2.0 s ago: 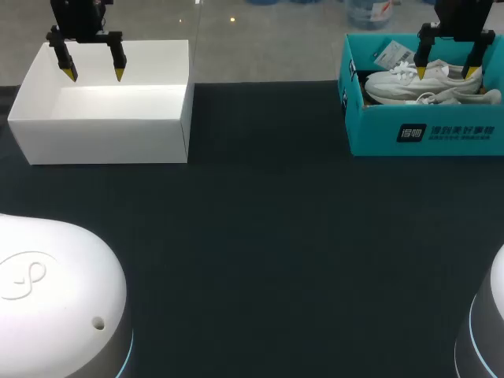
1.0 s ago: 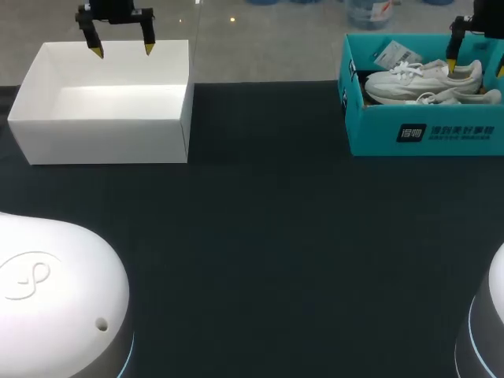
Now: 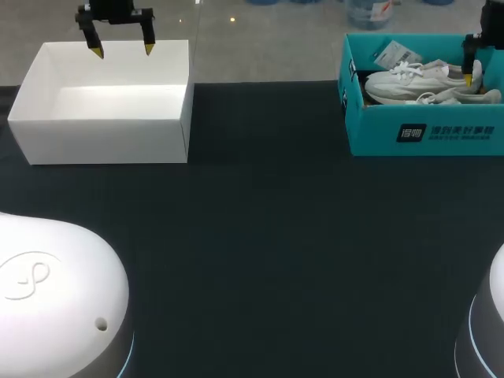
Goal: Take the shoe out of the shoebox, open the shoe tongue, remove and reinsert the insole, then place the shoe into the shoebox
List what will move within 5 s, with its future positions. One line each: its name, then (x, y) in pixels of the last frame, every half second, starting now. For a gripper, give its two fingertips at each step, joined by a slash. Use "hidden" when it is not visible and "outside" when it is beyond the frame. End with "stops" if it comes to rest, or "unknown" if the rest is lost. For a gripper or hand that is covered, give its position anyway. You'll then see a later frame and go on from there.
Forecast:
white sneaker: (441, 107) (441, 107) (441, 107) (441, 107) (442, 106) (446, 99) (455, 80) (459, 63) (458, 59) (450, 59) (432, 72)
robot's left gripper: (105, 56)/(145, 53) (105, 56)/(145, 53) (105, 56)/(145, 53) (105, 56)/(145, 53) (105, 56)/(145, 53) (105, 56)/(145, 53) (105, 56)/(145, 53) (105, 56)/(145, 53) (105, 56)/(145, 53) (101, 60)/(142, 58) (92, 59)/(132, 58)
robot's right gripper: (471, 85)/outside (483, 92)/outside (477, 104)/outside (472, 113)/outside (487, 116)/(499, 116) (498, 103)/(502, 103) outside outside outside outside outside

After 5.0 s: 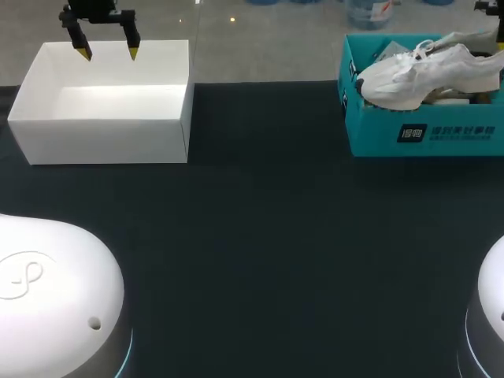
white sneaker: (432, 72) (395, 102) (384, 117) (357, 147) (310, 201) (300, 232) (278, 249) (275, 256) stops
robot's right gripper: outside (465, 85)/(469, 85) (464, 87)/(468, 87) (429, 122)/(433, 122) (388, 173)/(392, 174) (377, 212)/(381, 213) (350, 230)/(354, 230) (337, 236)/(348, 237) (333, 191)/(378, 189) (361, 191)/(400, 178) (379, 194)/(399, 171)

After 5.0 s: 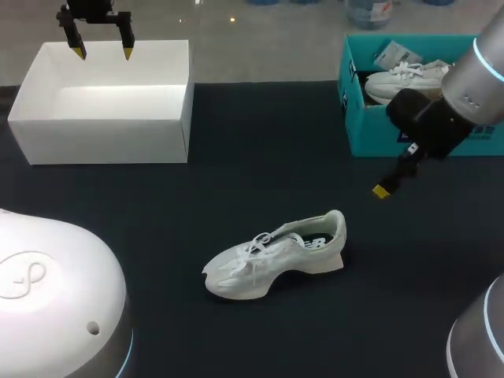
robot's right gripper: (379, 194)/(399, 171) (388, 204)/(389, 168) (388, 211)/(384, 173) (405, 234)/(399, 194) (406, 255)/(403, 216) (405, 259)/(402, 221) (394, 261)/(390, 224) (366, 258)/(358, 222) (350, 253)/(339, 219) (336, 256)/(322, 222) (330, 262)/(316, 229)

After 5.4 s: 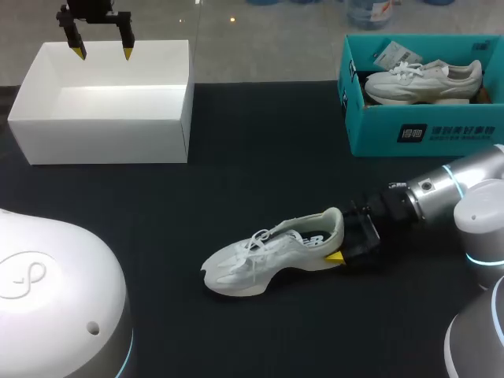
robot's left gripper: (87, 58)/(126, 58) (87, 58)/(126, 58) (87, 58)/(126, 58) (87, 58)/(126, 58) (87, 58)/(126, 58) (87, 58)/(126, 58) (87, 62)/(127, 60) (115, 99)/(157, 98) (149, 141)/(192, 143) (189, 176)/(232, 184) (225, 195)/(268, 205)
robot's right gripper: (325, 260)/(315, 231) (333, 267)/(328, 236) (334, 271)/(331, 240) stops

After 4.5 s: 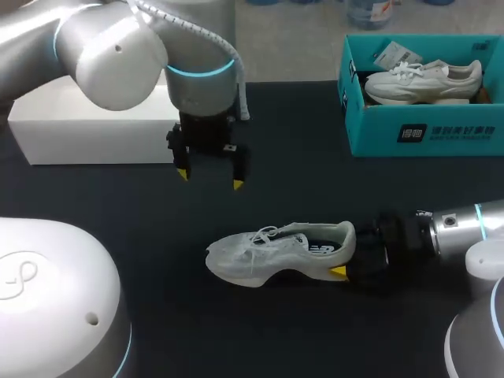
robot's left gripper: (189, 176)/(232, 184) (225, 195)/(268, 205) (241, 202)/(284, 213) (253, 211)/(296, 219) (274, 224)/(315, 234) (279, 224)/(318, 238) (267, 228)/(304, 243) (252, 225)/(291, 235) (257, 230)/(289, 236) (271, 229)/(273, 229) (251, 220)/(253, 220)

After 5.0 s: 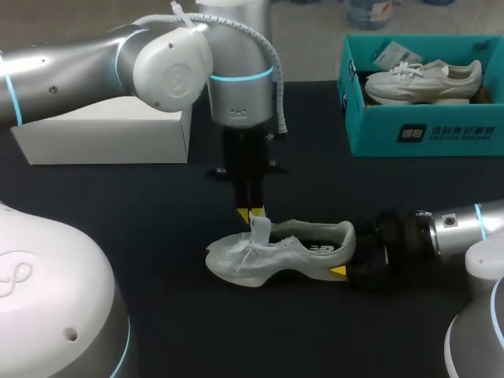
robot's left gripper: (251, 220)/(253, 220) (228, 230)/(230, 230) (219, 244)/(223, 244) (205, 242)/(237, 242) (211, 221)/(253, 228) (240, 190)/(274, 210) (264, 185)/(282, 216) (289, 201)/(291, 212) (300, 213)/(300, 214) (312, 238)/(312, 238) (314, 243)/(314, 244)

